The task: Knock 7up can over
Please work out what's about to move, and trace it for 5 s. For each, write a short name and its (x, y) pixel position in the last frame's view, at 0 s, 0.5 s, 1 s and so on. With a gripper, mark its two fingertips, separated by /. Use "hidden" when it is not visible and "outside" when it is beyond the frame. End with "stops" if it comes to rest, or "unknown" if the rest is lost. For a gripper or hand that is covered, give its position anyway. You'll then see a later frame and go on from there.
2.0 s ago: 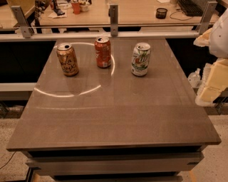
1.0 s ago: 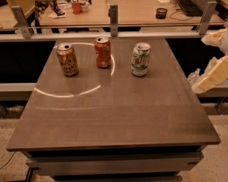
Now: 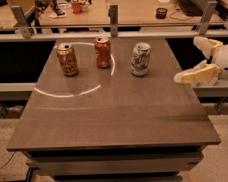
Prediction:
white and green 7up can: (141, 59) (141, 59) (141, 59) (141, 59) (141, 59) (141, 59) (141, 59) (141, 59) (141, 59) (141, 58) (144, 55)
robot gripper: (175, 78)/(195, 40) (166, 80)/(185, 44) (161, 80)/(180, 46) (157, 79)/(178, 48) (150, 78)/(174, 50) (147, 76)/(171, 51) (142, 74)/(166, 49) (137, 71)/(158, 48) (132, 68)/(151, 47) (131, 62)/(144, 51) (135, 58)/(147, 47)

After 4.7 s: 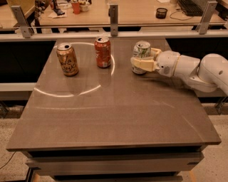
white and green 7up can: (141, 58) (146, 53) (154, 45) (164, 35) (166, 31) (169, 39) (167, 56) (161, 71) (158, 74) (155, 76) (152, 79)
robot gripper: (131, 61)/(144, 51) (137, 57)/(149, 45) (145, 50)/(155, 37) (154, 42)/(162, 26) (156, 40)/(162, 22) (165, 52)/(164, 29) (166, 70)/(159, 47) (165, 86)/(152, 65) (163, 88)/(149, 68) (161, 89)/(147, 70) (157, 92)/(144, 73)

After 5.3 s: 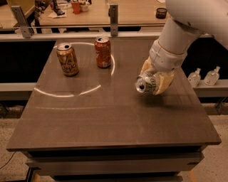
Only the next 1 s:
white and green 7up can: (150, 81) (147, 85) (146, 86)
robot gripper: (155, 94)/(141, 75) (152, 97)/(139, 78) (151, 98)/(138, 79)

